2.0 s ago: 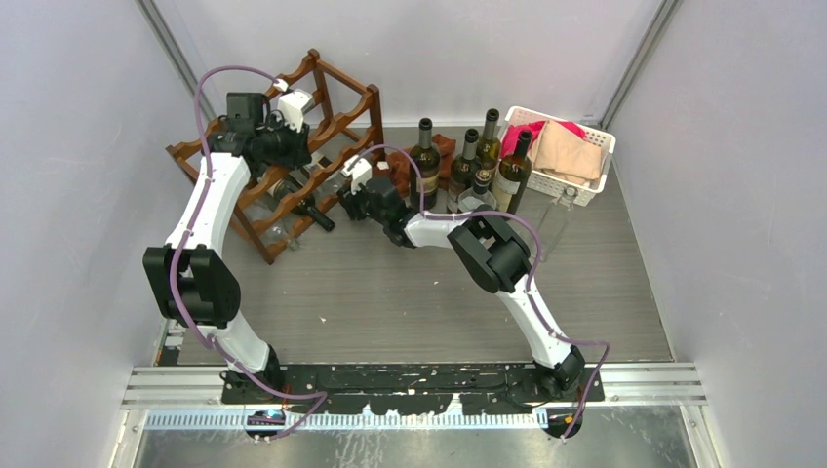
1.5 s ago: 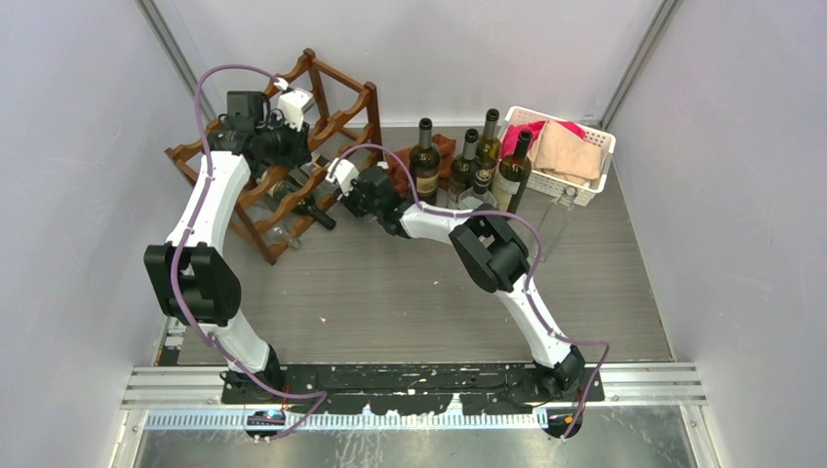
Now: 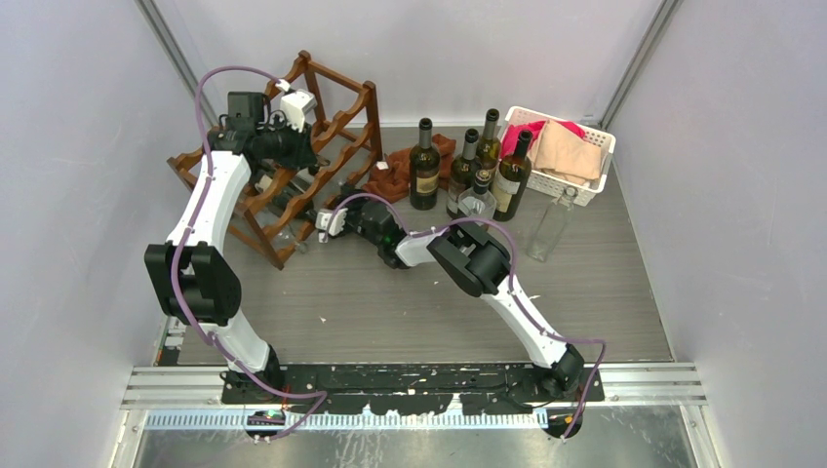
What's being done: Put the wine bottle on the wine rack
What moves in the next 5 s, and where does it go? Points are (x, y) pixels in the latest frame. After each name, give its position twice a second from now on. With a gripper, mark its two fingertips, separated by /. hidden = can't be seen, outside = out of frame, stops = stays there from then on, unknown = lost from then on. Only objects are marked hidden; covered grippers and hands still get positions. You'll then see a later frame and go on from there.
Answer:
wooden wine rack: (283, 159) (283, 159) (285, 161) (287, 165) (289, 168) (291, 176) stops
clear bottle with cork stopper: (308, 178) (308, 178) (312, 179) (317, 181) (323, 182) (325, 196) (324, 206) stops
black wine bottle: (282, 193) (282, 193) (284, 195) (287, 199) (290, 203) (289, 212) (287, 219) stops
slim clear glass bottle: (265, 221) (265, 221) (265, 222) (264, 224) (264, 226) (259, 234) (256, 239) stops
rust-brown cloth: (407, 169) (407, 169) (408, 170) (409, 171) (411, 172) (408, 182) (407, 188) stops
robot's left gripper: (314, 159)/(318, 161) (314, 159)/(319, 161) (314, 159)/(318, 161) (314, 159)/(318, 162) (314, 172)/(318, 175) (308, 184)/(312, 188) (295, 197)/(309, 211) (277, 170)/(313, 184) (297, 160)/(324, 162) (348, 176)/(372, 195) (399, 206)/(420, 239)
robot's right gripper: (335, 211)/(339, 190) (334, 221)/(338, 192) (345, 231)/(349, 203) (357, 259)/(359, 227) (353, 259)/(351, 223) (383, 188)/(391, 154) (398, 201)/(406, 166) (423, 197)/(439, 164) (468, 180)/(496, 160) (471, 188)/(482, 181) (470, 191)/(481, 185)

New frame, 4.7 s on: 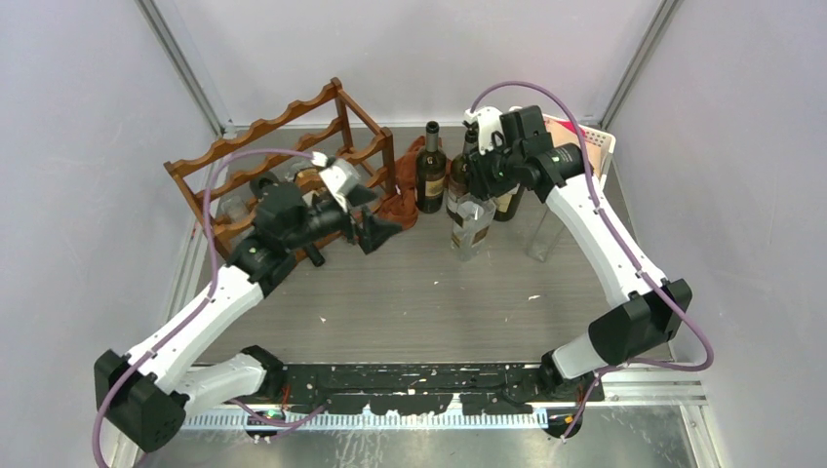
clear labelled bottle with black cap: (472, 220) (452, 227) (442, 223) (439, 218) (429, 236) (417, 261) (411, 268) (411, 269) (410, 269) (419, 263) (428, 253)
robot's left gripper: (379, 195)/(401, 224) (407, 206)/(429, 241) (401, 216)/(424, 250) (409, 214)/(430, 248) (417, 221)/(430, 243) (401, 259)/(409, 283) (399, 262)/(403, 288) (402, 264)/(405, 290) (402, 263)/(404, 289) (398, 244)/(405, 286) (342, 158)/(377, 189)
robot's right gripper: (472, 191)/(483, 184) (468, 189)/(479, 186) (466, 183)/(476, 183) (462, 180)/(472, 181) (462, 181)/(471, 182) (463, 201)/(484, 184) (458, 265)/(455, 222) (446, 281)/(437, 241) (439, 274)/(434, 243) (450, 281)/(454, 252) (438, 264)/(453, 240)

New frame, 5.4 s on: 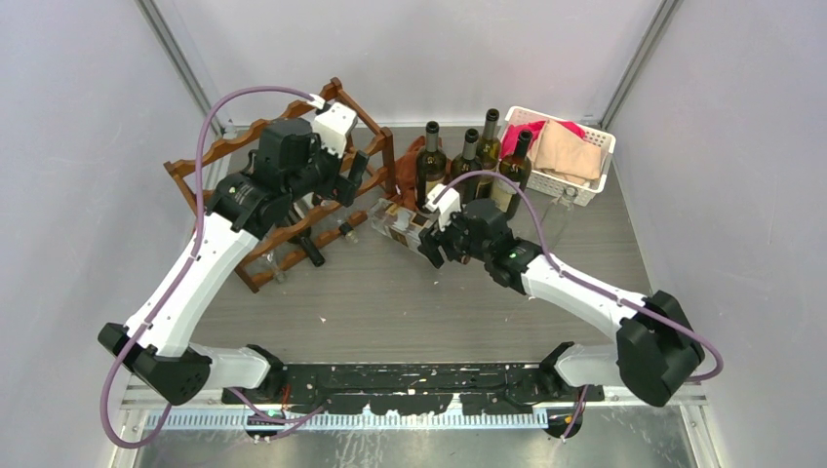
clear labelled bottle with black cap: (411, 230) (403, 225) (396, 220) (384, 210) (366, 196) (357, 187) stops
robot's left gripper: (322, 159)/(360, 180) (314, 159)/(353, 179) (312, 159)/(350, 179) (311, 161)/(349, 180) (307, 159)/(344, 179) (305, 158)/(342, 178) (311, 163)/(346, 183) (313, 166)/(344, 183) (308, 166)/(338, 182) (305, 164)/(337, 179) (316, 162)/(342, 176)
robot's right gripper: (419, 246)/(438, 225) (411, 240)/(431, 222) (400, 236)/(421, 218) (390, 228)/(412, 213) (370, 212)/(392, 198) (362, 194)/(390, 179) (366, 201)/(392, 183) (383, 226)/(398, 213) (386, 220)/(396, 212) stops

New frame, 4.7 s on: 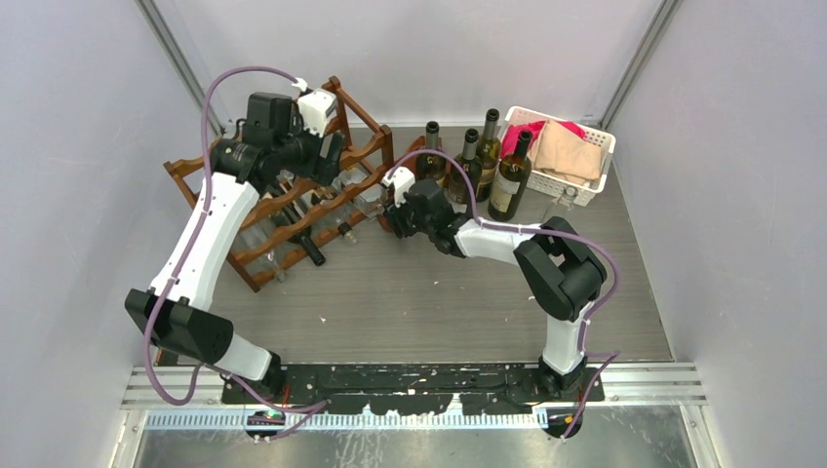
robot's left gripper: (307, 156)/(338, 171) (324, 174)/(339, 182) (328, 176)/(334, 180) (328, 176)/(334, 180) (328, 177)/(334, 181) (331, 182)/(337, 186) stops
robot's right gripper: (389, 222)/(398, 214) (383, 218)/(393, 211) (379, 216)/(388, 209) (376, 218)/(386, 212) (377, 219)/(386, 213) (381, 222)/(390, 217) (384, 231)/(394, 225) (380, 237)/(390, 232) (376, 228)/(386, 223) stops

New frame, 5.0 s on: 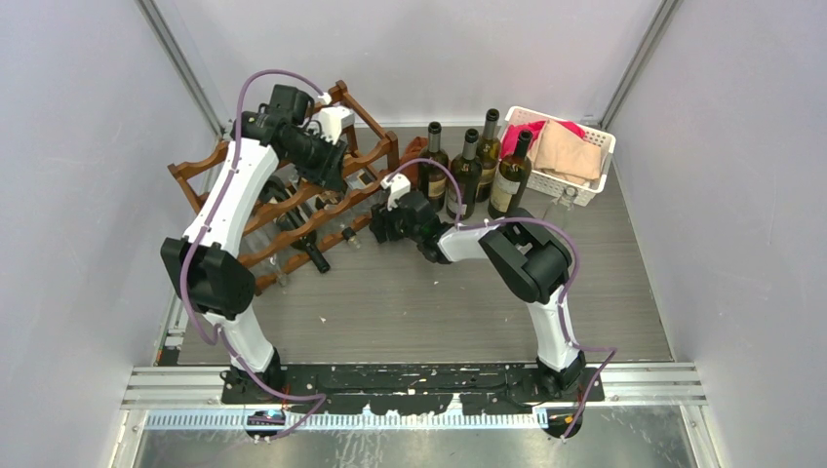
plain clear glass bottle: (550, 228) (550, 228) (550, 228) (550, 228) (550, 228) (550, 228) (550, 228) (551, 228) (542, 231) (509, 238) (476, 244)
robot's left gripper: (332, 183)/(341, 188) (327, 177)/(347, 186) (313, 153)/(345, 161) (310, 149)/(344, 152) (322, 154)/(349, 152) (342, 155)/(359, 150) (384, 195)/(408, 201) (373, 208)/(397, 214) (381, 214)/(403, 225) (418, 228)/(436, 261) (434, 236)/(450, 272)
robot's right gripper: (370, 227)/(388, 218) (365, 230)/(388, 213) (382, 257)/(398, 232) (419, 243)/(432, 208) (449, 221)/(469, 185) (496, 200)/(529, 169) (556, 181)/(599, 165) (556, 198)/(585, 187) (555, 200)/(567, 196) (516, 211)/(524, 212) (498, 217)/(504, 220)

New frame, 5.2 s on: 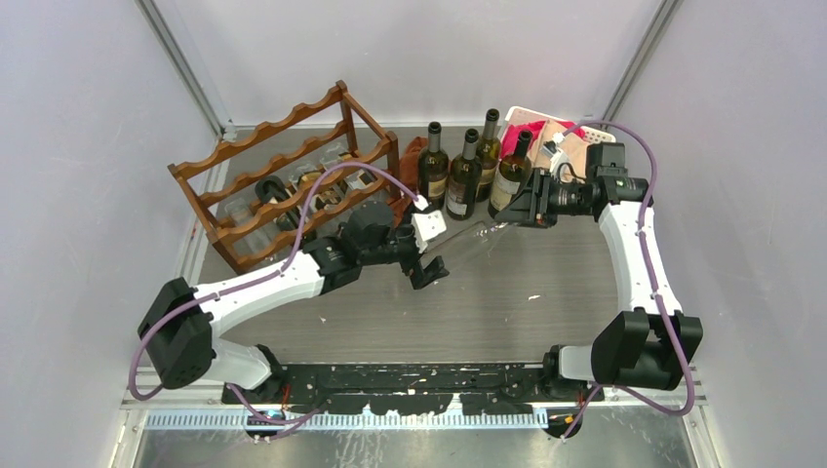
plain clear glass bottle: (463, 247) (462, 262) (459, 271) (455, 272) (454, 276) (454, 281) (454, 282) (453, 282) (452, 287) (452, 294) (452, 297)
robot's left gripper: (435, 233)/(449, 271) (447, 261)/(450, 296) (448, 270)/(452, 302) (442, 279)/(446, 299) (424, 285)/(425, 306) (424, 288)/(424, 310) (424, 287)/(423, 309) (423, 287)/(422, 309) (422, 280)/(424, 318) (424, 277)/(429, 315) (445, 285)/(444, 322)
robot's right gripper: (496, 218)/(502, 220) (494, 229)/(499, 229) (494, 231)/(498, 230) (494, 239)/(499, 236) (505, 279)/(510, 249) (485, 299)/(482, 258) (477, 296)/(476, 262) (478, 297)/(477, 272) (477, 296)/(478, 271) (478, 303)/(480, 279) (487, 318)/(487, 294)

